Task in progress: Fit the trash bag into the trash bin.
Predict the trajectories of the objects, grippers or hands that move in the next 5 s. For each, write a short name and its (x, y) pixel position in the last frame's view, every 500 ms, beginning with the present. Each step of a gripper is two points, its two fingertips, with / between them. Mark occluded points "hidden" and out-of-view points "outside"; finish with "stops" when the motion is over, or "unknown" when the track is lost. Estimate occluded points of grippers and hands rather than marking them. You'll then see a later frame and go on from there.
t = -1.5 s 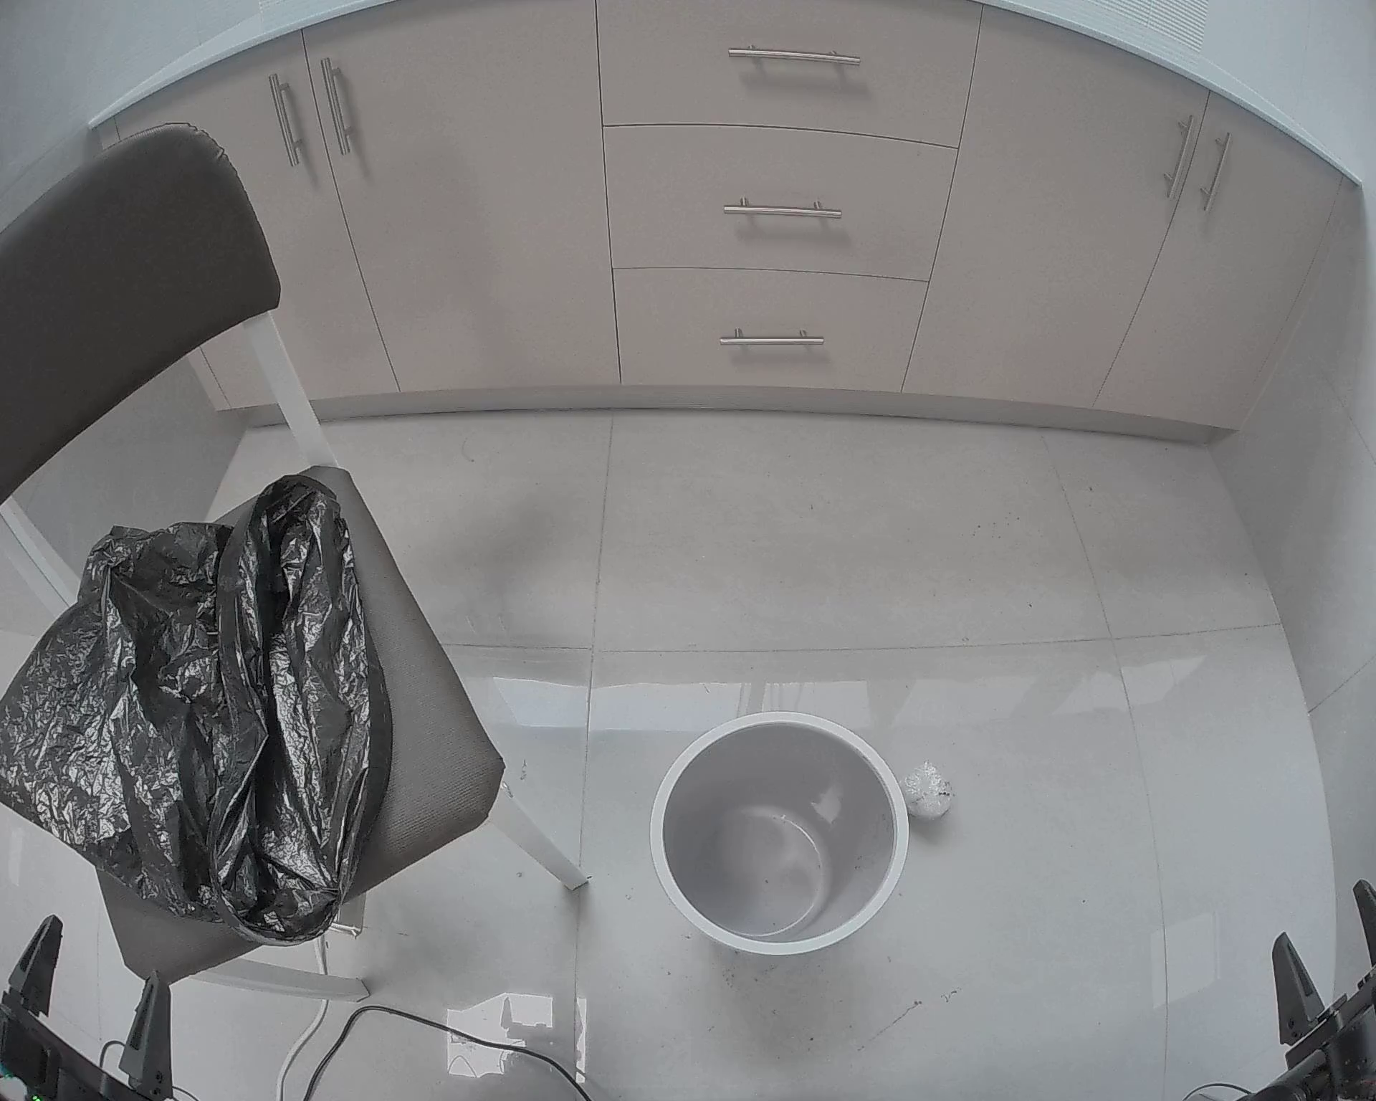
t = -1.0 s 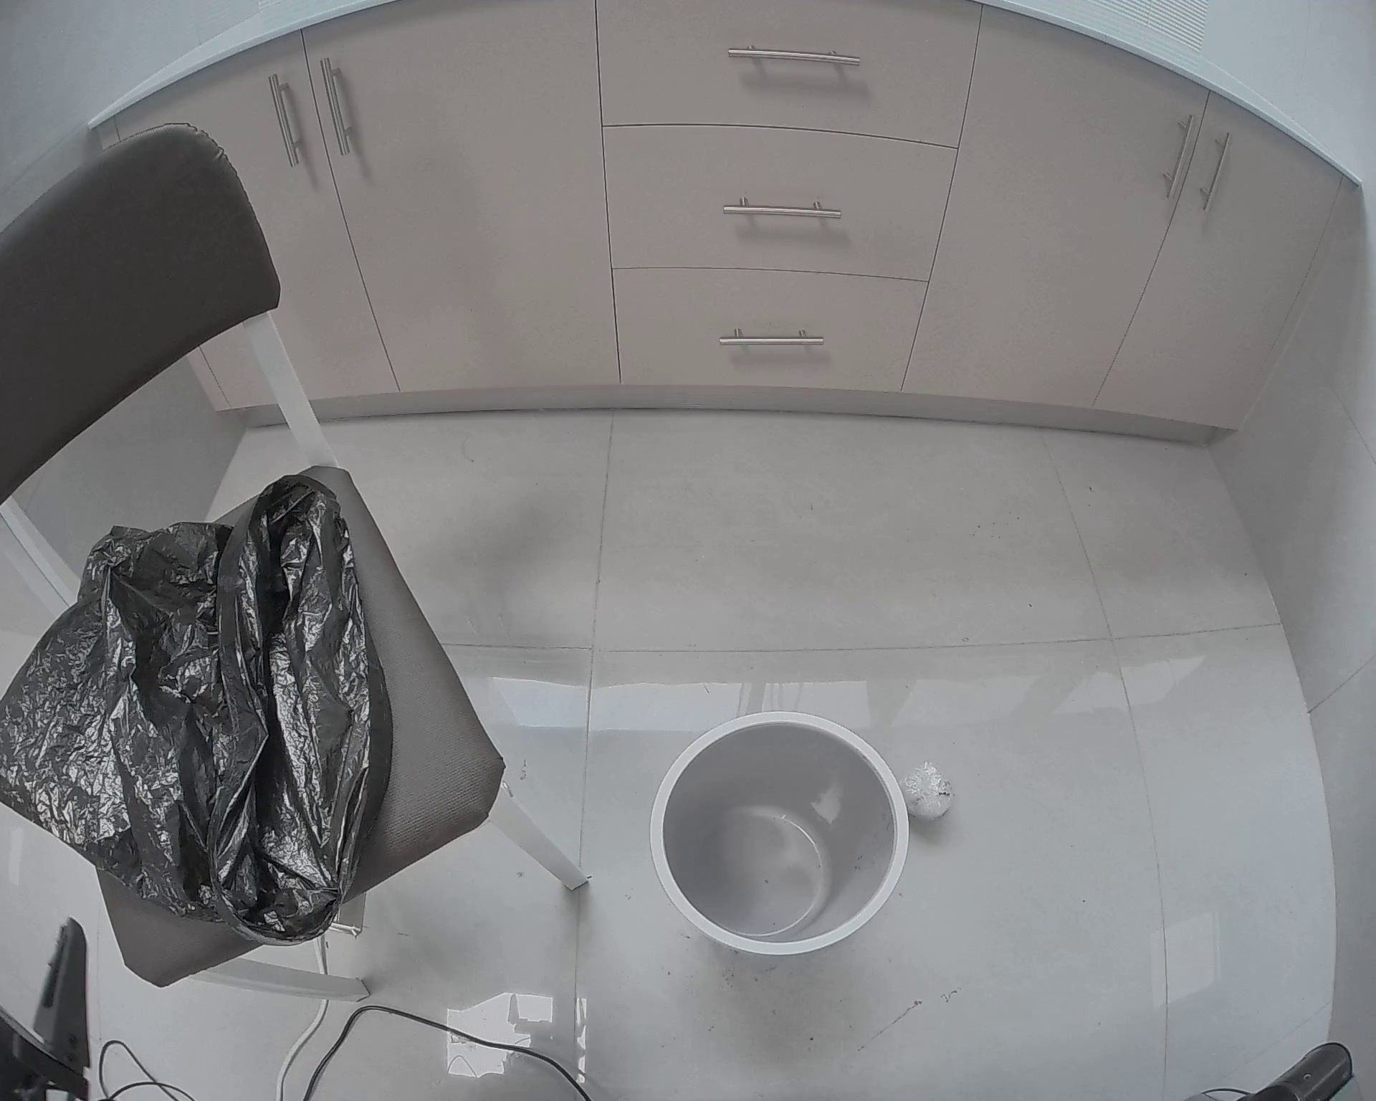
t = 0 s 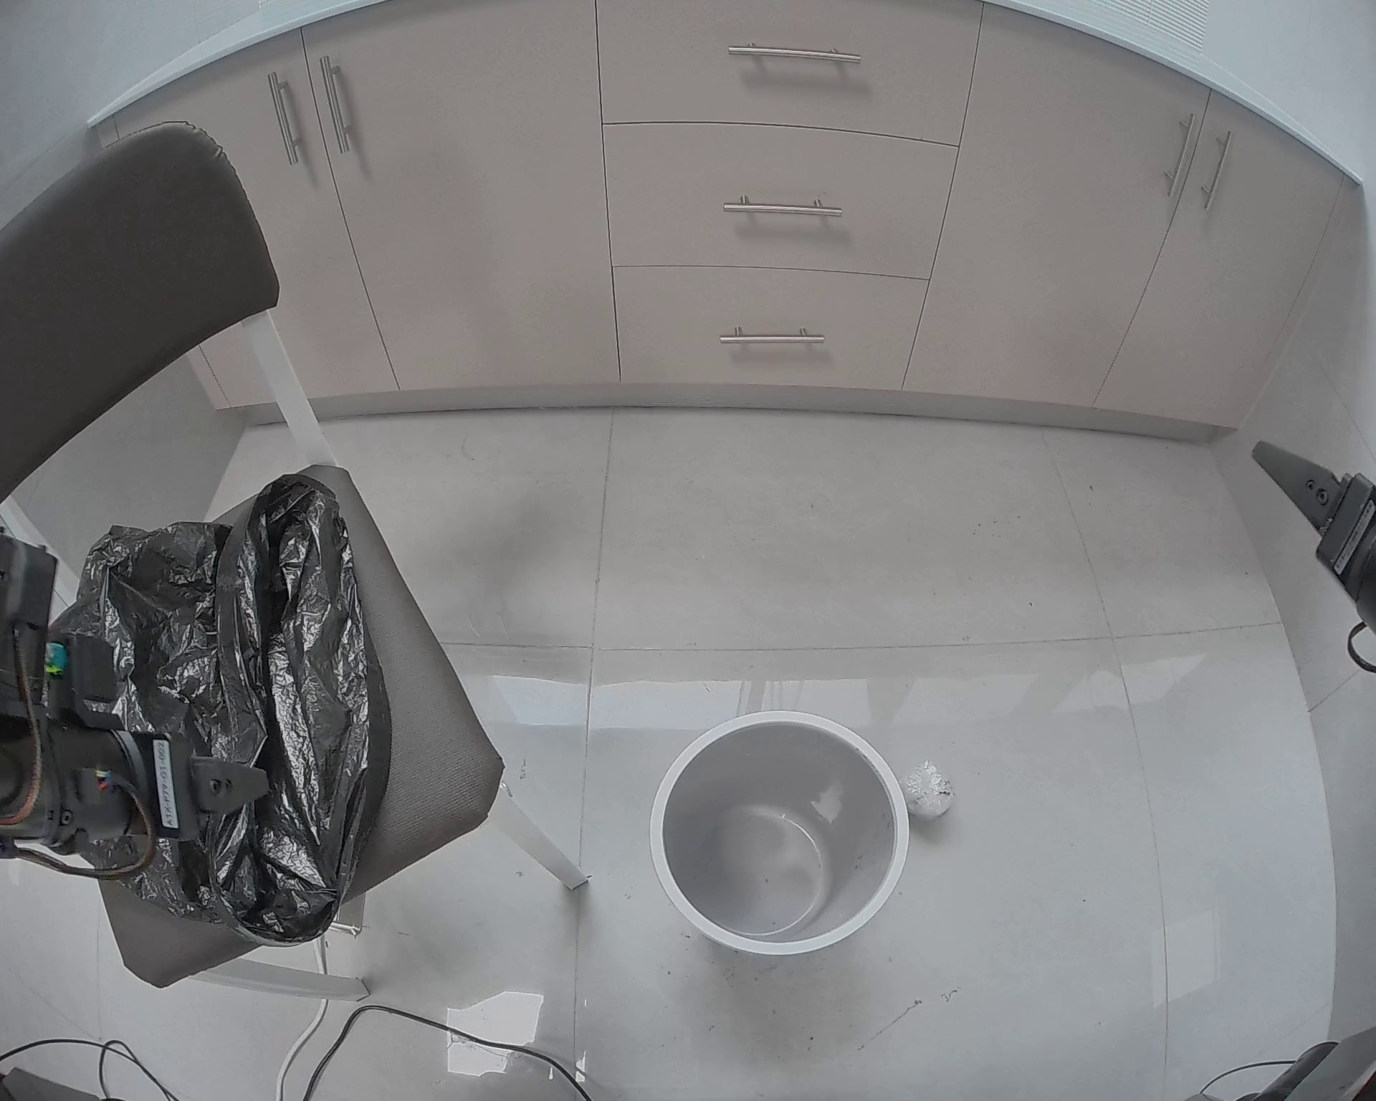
black plastic trash bag: (211, 714) (211, 715) (211, 716) (217, 711) (233, 699) (282, 738) (340, 789) (381, 774) (426, 809) (413, 817) (402, 823)
robot's left gripper: (151, 781)/(259, 786) (179, 855)/(291, 873) (194, 856)/(304, 874) (240, 869)/(245, 870) (274, 825)/(279, 826) (326, 817)/(330, 821) (297, 659)/(297, 663) (355, 601)/(352, 604) (394, 669)/(387, 676) (397, 685)/(390, 693) (410, 689)/(403, 697)
robot's right gripper: (1260, 453)/(1317, 518) (1216, 490)/(1279, 547) (1216, 491)/(1279, 548) (1216, 500)/(1278, 558) (1204, 524)/(1268, 577) (1160, 548)/(1228, 592) (993, 545)/(1083, 567) (814, 615)/(921, 609) (696, 734)/(803, 701) (652, 792)/(761, 750) (647, 836)/(758, 789)

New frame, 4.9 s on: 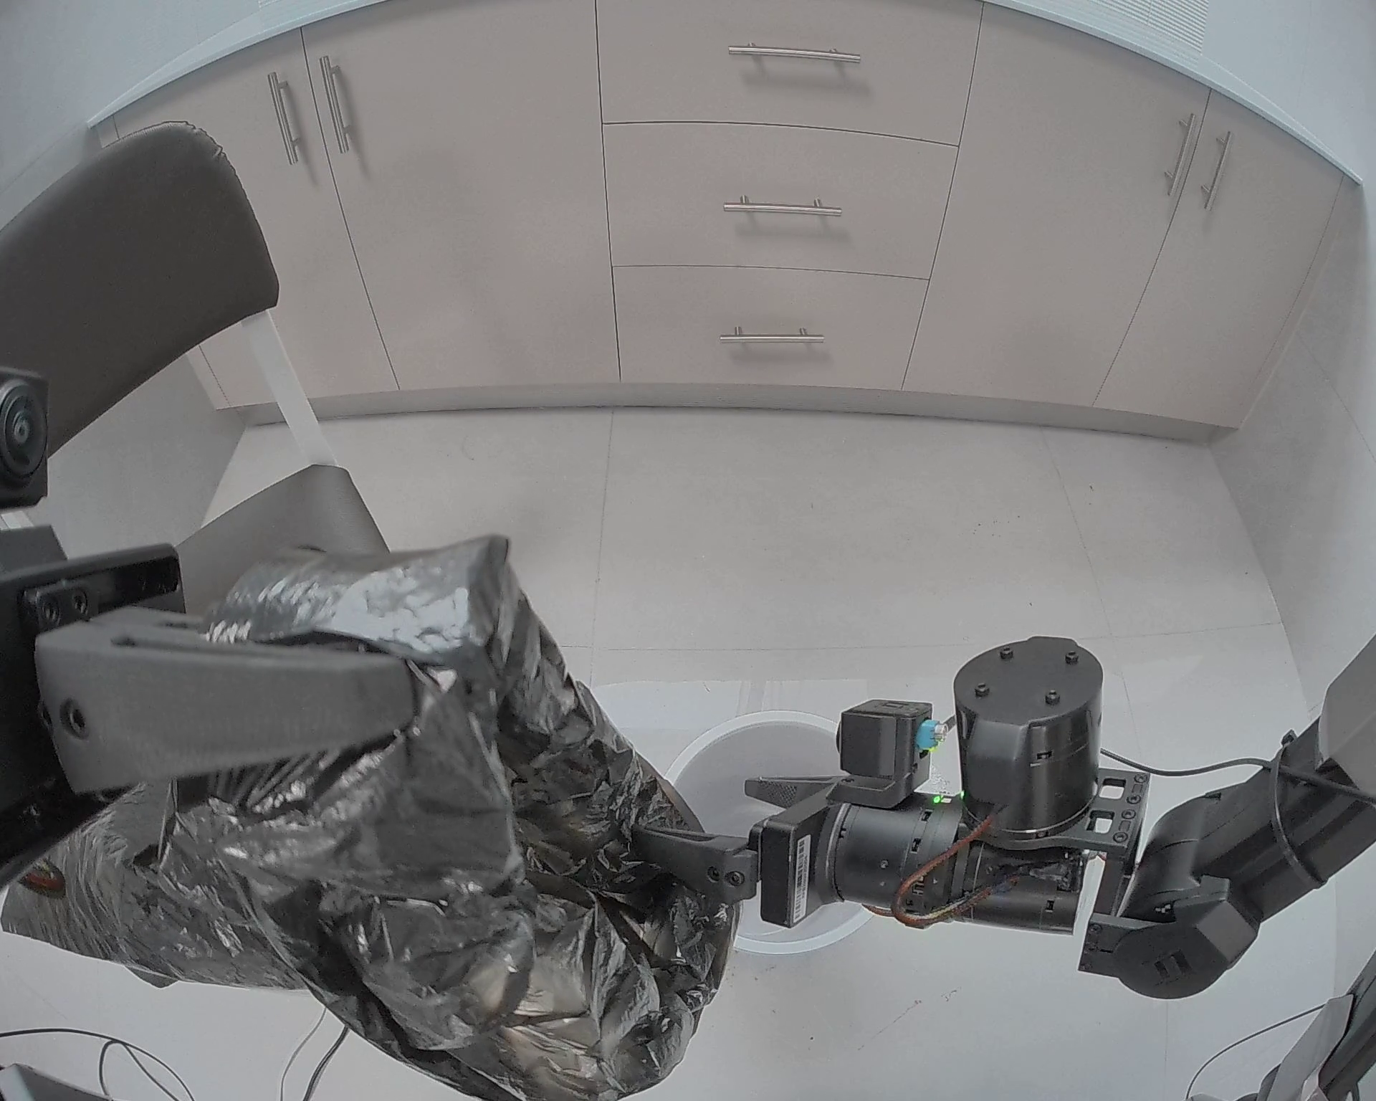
black plastic trash bag: (402, 824) (404, 819) (406, 814) (409, 809) (499, 804) (634, 785) (722, 762) (798, 740) (839, 757) (856, 813) (834, 821)
robot's left gripper: (406, 689)/(399, 696) (411, 685)/(405, 692) (400, 699)/(393, 706) (391, 711)/(384, 719) (432, 672)/(431, 677) (555, 581)/(561, 582) (760, 599)/(770, 600) (864, 591)/(873, 592) (978, 688)/(987, 690) (922, 714)/(930, 714) (918, 736)/(925, 736)
robot's right gripper: (642, 831)/(752, 786) (660, 884)/(770, 827) (637, 855)/(744, 810) (699, 824)/(705, 822) (781, 798)/(786, 796) (910, 729)/(915, 728) (984, 676)/(989, 675) (1031, 648)/(1036, 647) (1043, 667)/(1049, 665) (1024, 716)/(1030, 714) (999, 725)/(1005, 723)

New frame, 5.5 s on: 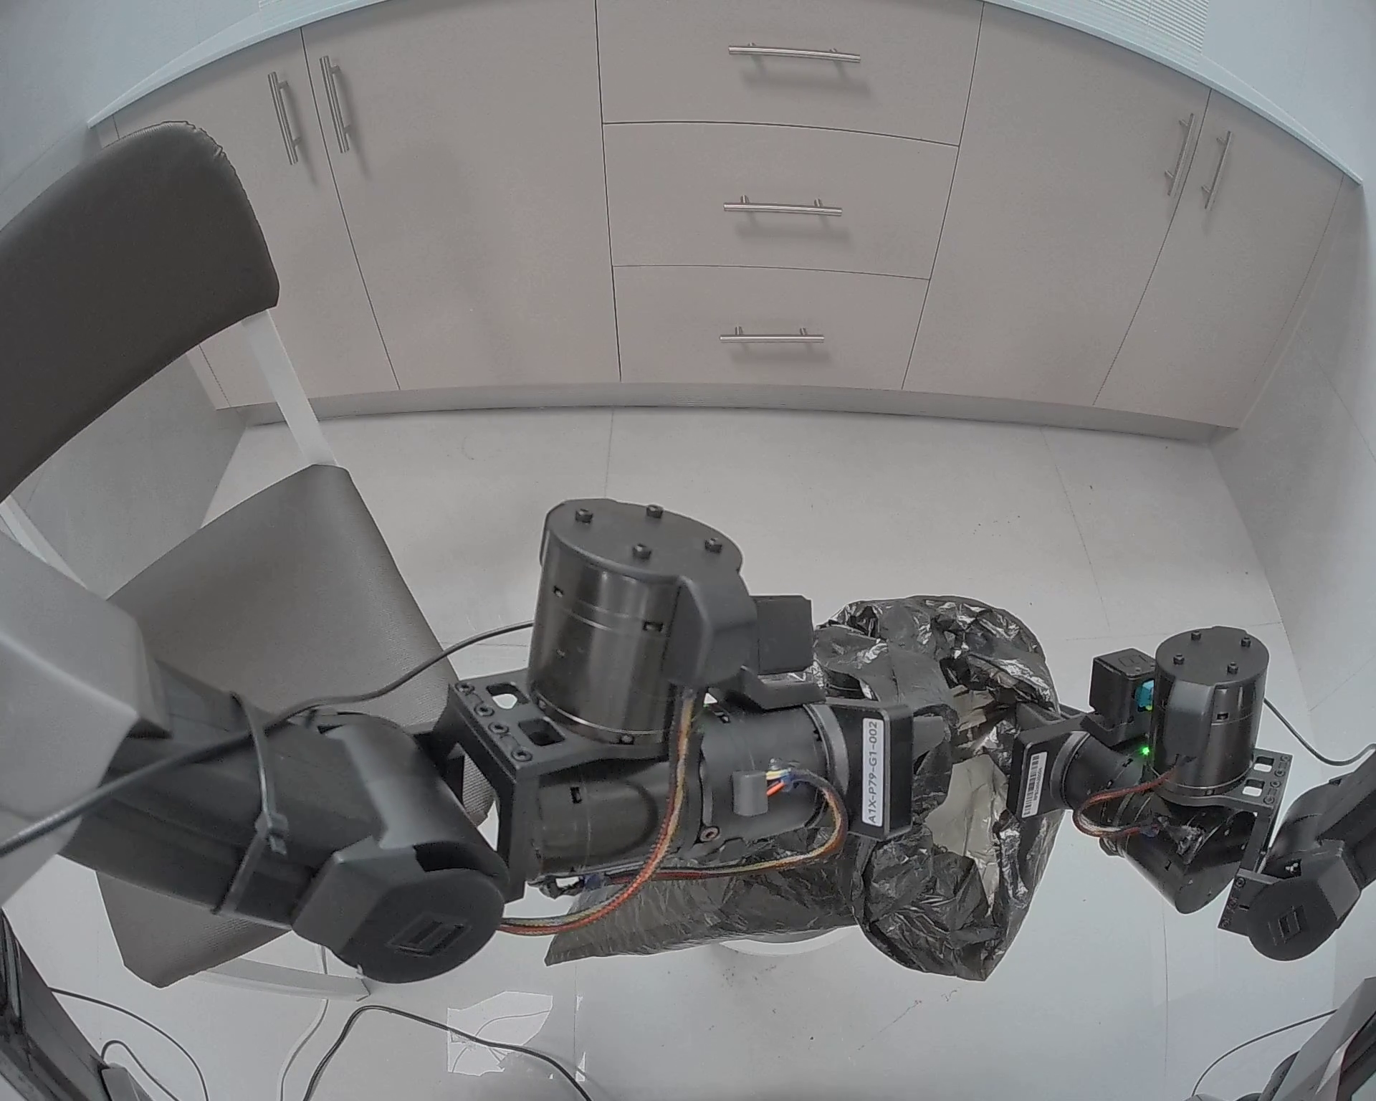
black plastic trash bag: (849, 796) (860, 788) (868, 784) (864, 783) (856, 783) (839, 787) (825, 800) (812, 812) (802, 816) (795, 813) (793, 825)
robot's left gripper: (928, 734)/(934, 735) (949, 723)/(955, 724) (985, 702)/(991, 702) (965, 730)/(971, 731) (903, 724)/(908, 724) (805, 727)/(810, 727) (756, 785)/(761, 785) (730, 801)/(735, 801) (694, 779)/(699, 779) (681, 761)/(686, 761) (668, 806)/(672, 806)
robot's right gripper: (1029, 702)/(1035, 701) (1042, 681)/(1048, 680) (1046, 673)/(1052, 672) (1042, 673)/(1048, 672) (1026, 682)/(1032, 682) (1001, 697)/(1006, 696) (976, 708)/(982, 707) (955, 754)/(960, 753) (951, 754)/(957, 753) (947, 745)/(953, 745) (946, 768)/(951, 768)

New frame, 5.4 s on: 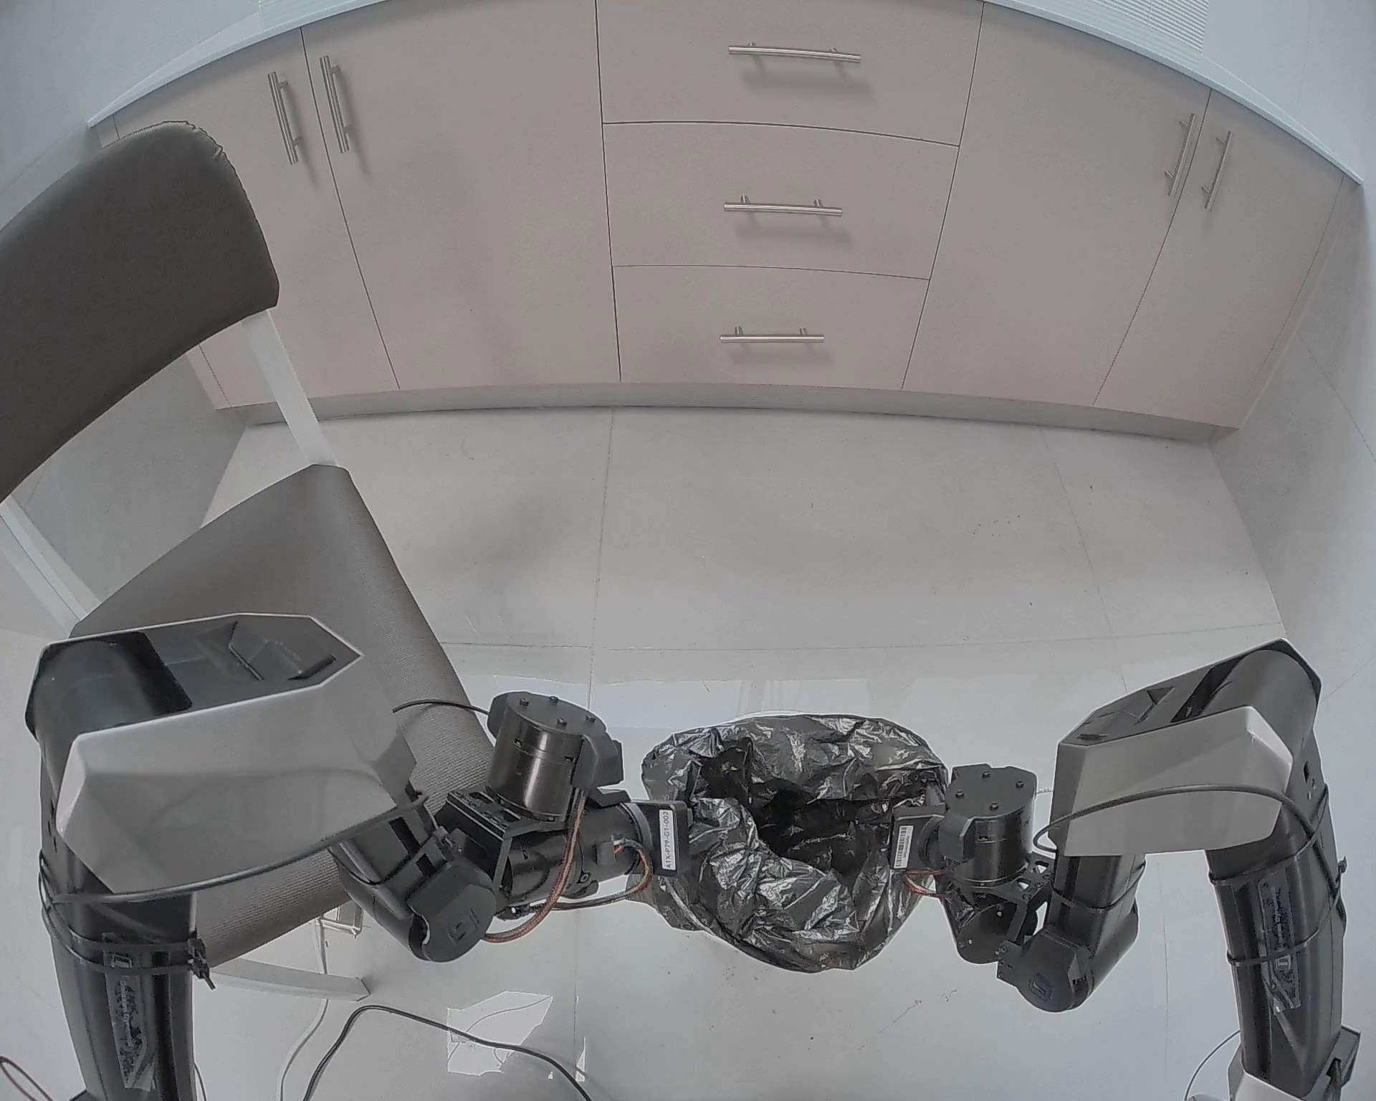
robot's left gripper: (682, 821)/(686, 821) (670, 830)/(674, 831) (646, 807)/(650, 808) (654, 823)/(659, 824) (649, 850)/(654, 852) (641, 845)/(646, 847) (634, 846)/(638, 848) (643, 839)/(647, 841) (639, 846)/(643, 848) (641, 837)/(645, 839) (641, 830)/(646, 832)
robot's right gripper: (938, 783)/(943, 783) (935, 784)/(939, 784) (939, 779)/(943, 779) (939, 776)/(944, 775) (941, 774)/(946, 774) (941, 774)/(946, 774) (940, 774)/(945, 773) (940, 776)/(945, 776) (937, 786)/(942, 785) (902, 775)/(989, 772) (897, 667)/(1001, 661)

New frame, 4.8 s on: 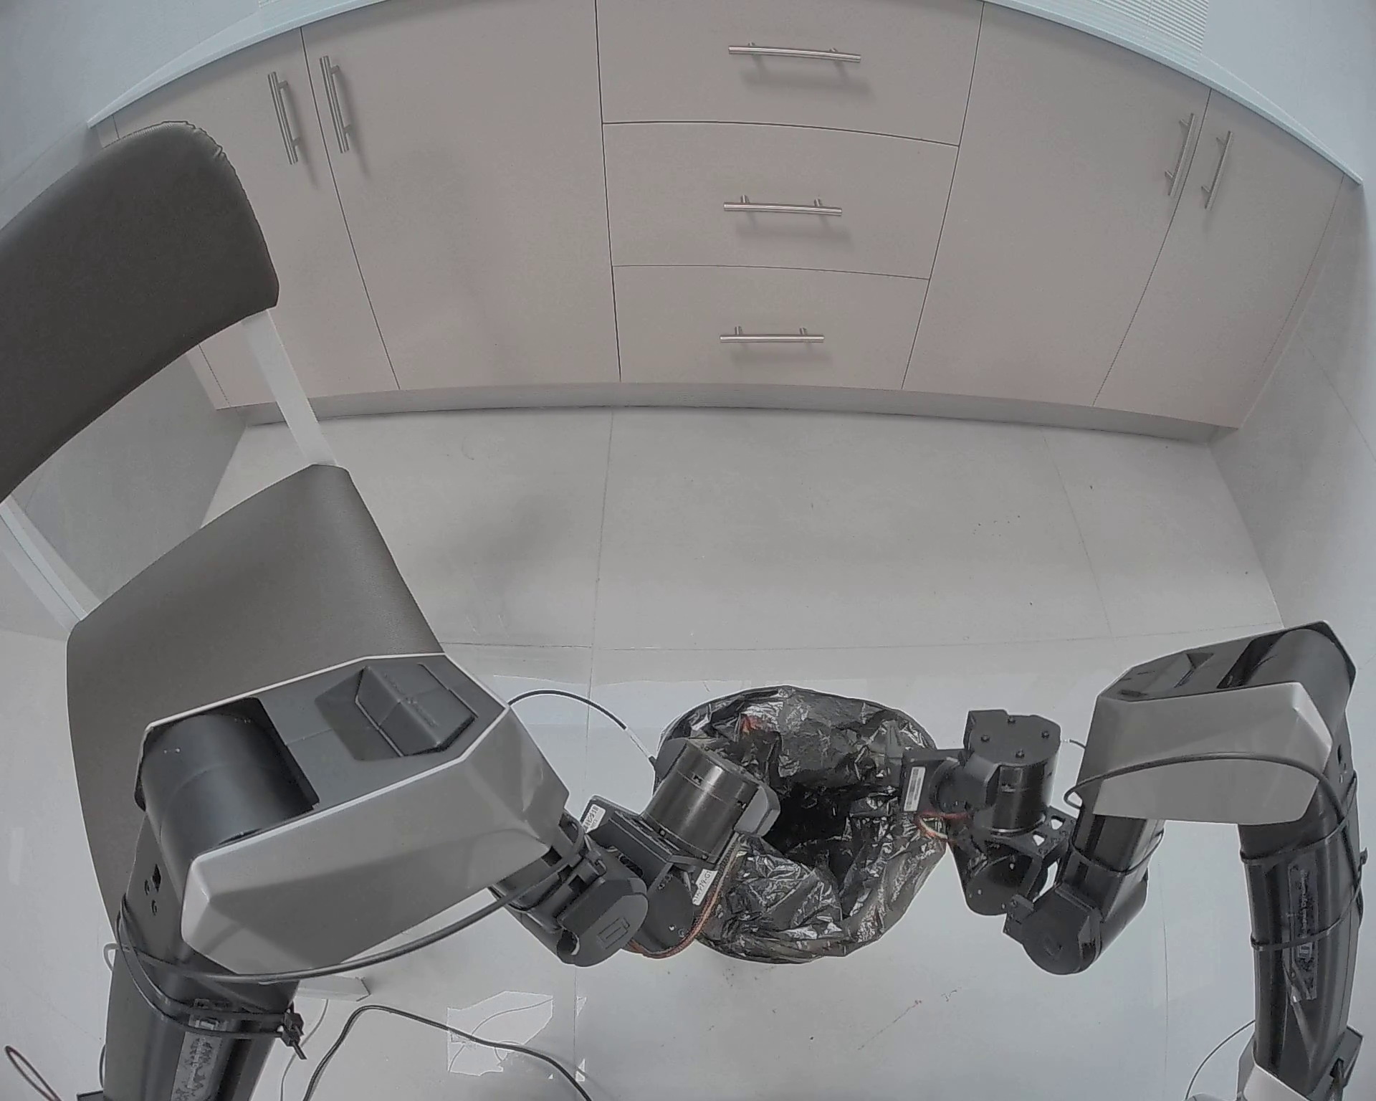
robot's left gripper: (642, 832)/(647, 834) (641, 830)/(645, 832) (641, 830)/(645, 832) (635, 828)/(640, 830) (630, 828)/(634, 830) (626, 820)/(630, 822) (622, 806)/(627, 807) (618, 792)/(622, 794) (620, 794)/(624, 796) (619, 793)/(632, 798) (576, 769)/(675, 804)
robot's right gripper: (901, 723)/(1003, 721) (867, 651)/(969, 642) (813, 673)/(914, 653) (776, 687)/(878, 661) (754, 721)/(858, 693) (774, 700)/(874, 677) (776, 680)/(872, 660) (793, 665)/(886, 648) (794, 654)/(887, 637) (798, 653)/(894, 636) (800, 643)/(896, 628)

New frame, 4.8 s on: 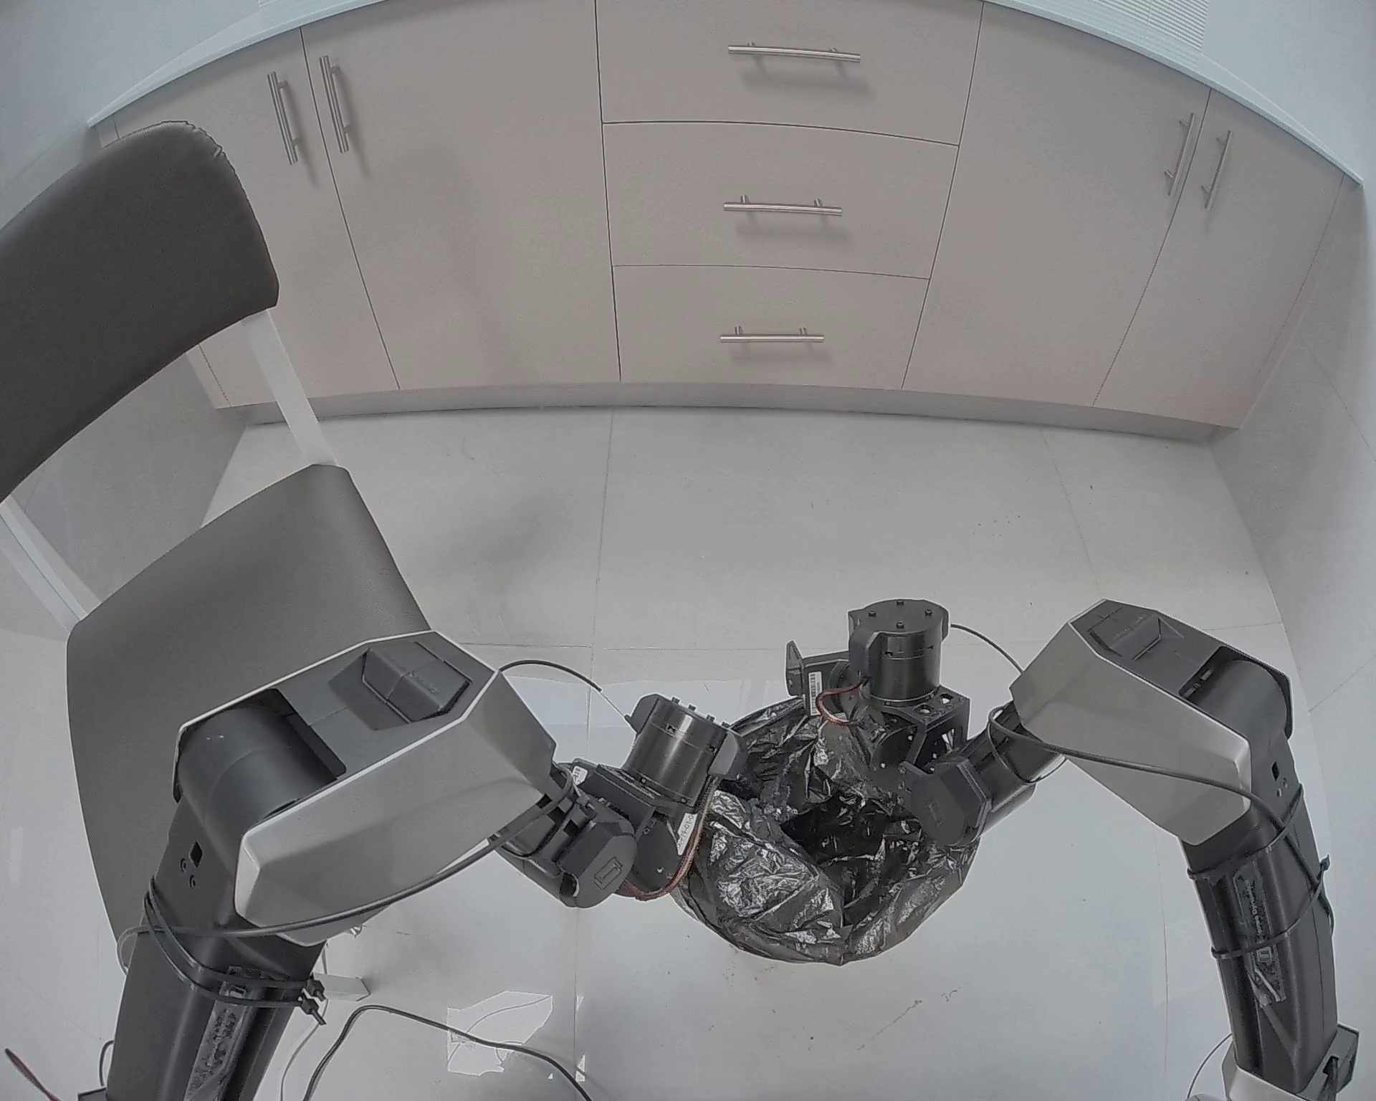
robot's left gripper: (577, 776)/(673, 812) (570, 756)/(671, 790) (551, 753)/(648, 784) (558, 770)/(652, 801) (556, 801)/(653, 838) (591, 853)/(702, 882) (594, 865)/(706, 890) (595, 872)/(705, 898) (595, 875)/(705, 900) (606, 850)/(722, 866) (635, 832)/(742, 856)
robot's right gripper: (800, 646)/(896, 630) (802, 638)/(900, 623) (804, 636)/(901, 622) (804, 641)/(901, 627) (827, 692)/(924, 670) (908, 747)/(1004, 725) (944, 781)/(1037, 761) (975, 811)/(1065, 791) (953, 774)/(1042, 757) (905, 747)/(1000, 727) (897, 734)/(991, 719)

